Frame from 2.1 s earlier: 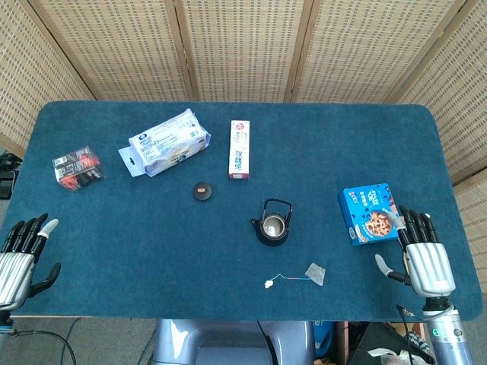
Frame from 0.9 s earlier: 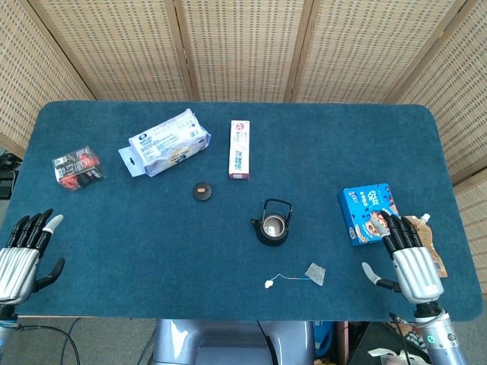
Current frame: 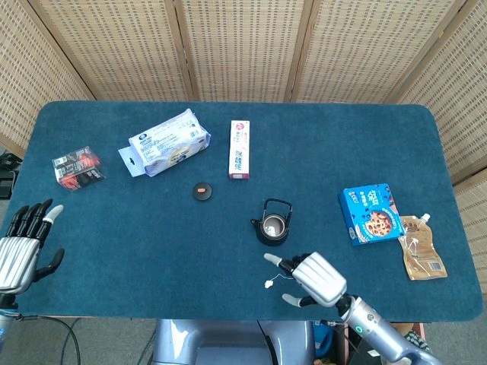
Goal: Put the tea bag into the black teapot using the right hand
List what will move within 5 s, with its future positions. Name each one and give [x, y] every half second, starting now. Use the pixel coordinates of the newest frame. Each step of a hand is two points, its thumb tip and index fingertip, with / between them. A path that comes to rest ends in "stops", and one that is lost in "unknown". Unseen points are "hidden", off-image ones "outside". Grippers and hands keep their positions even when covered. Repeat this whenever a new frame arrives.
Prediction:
left robot hand: [62, 249]/[62, 206] [61, 249]/[60, 206] [59, 251]/[59, 208] [58, 251]/[57, 208] [56, 252]/[55, 209] [54, 252]/[52, 210] [52, 253]/[51, 210] [52, 253]/[50, 211] [52, 253]/[50, 211] [52, 254]/[51, 211] [56, 254]/[54, 212]
right robot hand: [283, 296]/[265, 255] [273, 297]/[264, 273] [269, 297]/[260, 276] [269, 294]/[262, 277] [268, 292]/[264, 278] [267, 291]/[265, 280] [267, 290]/[267, 281] [268, 289]/[268, 282] [268, 285]/[268, 281] [269, 281]/[268, 277] [270, 270]/[269, 264]

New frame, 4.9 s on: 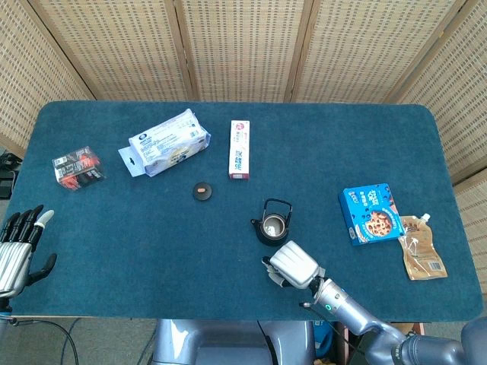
tea bag with string and tag: [315, 274] hidden [269, 246] [278, 239] [279, 227] [276, 224] stops
left robot hand: [55, 254]/[53, 211] [59, 255]/[59, 212] [60, 258]/[60, 215] [60, 258]/[60, 216] [61, 258]/[61, 216] [60, 260]/[60, 217] [60, 261]/[60, 218] [58, 262]/[58, 219] [58, 261]/[57, 219] [56, 259]/[56, 216] [56, 256]/[56, 214]
right robot hand: [269, 275]/[268, 269] [274, 250]/[272, 244] [278, 235]/[276, 229] [279, 223]/[278, 216] [281, 213]/[280, 206] [282, 218]/[280, 211] [278, 235]/[277, 230] [272, 250]/[272, 241] [265, 252]/[266, 235] [266, 245]/[267, 229] [271, 240]/[271, 226]

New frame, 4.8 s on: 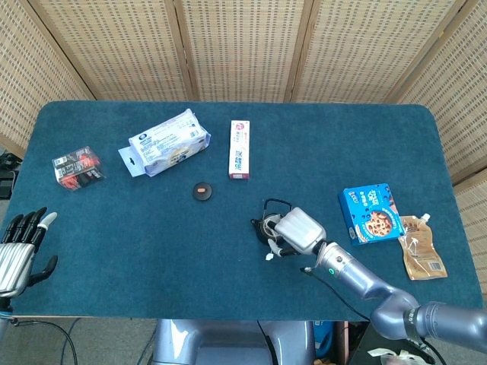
left robot hand: [56, 256]/[56, 214] [56, 256]/[56, 214] [56, 258]/[56, 215] [56, 259]/[56, 216] [56, 260]/[56, 217] [57, 260]/[57, 217] [58, 260]/[57, 217] [58, 260]/[57, 217] [60, 260]/[59, 217] [65, 263]/[64, 220] [70, 266]/[68, 224]
right robot hand: [269, 240]/[269, 226] [275, 239]/[275, 225] [278, 240]/[276, 226] [275, 242]/[272, 227] [275, 246]/[273, 229] [280, 246]/[277, 230] [280, 244]/[277, 227] [288, 235]/[282, 211] [315, 225]/[312, 194] [357, 227]/[366, 191] [374, 236]/[388, 201]

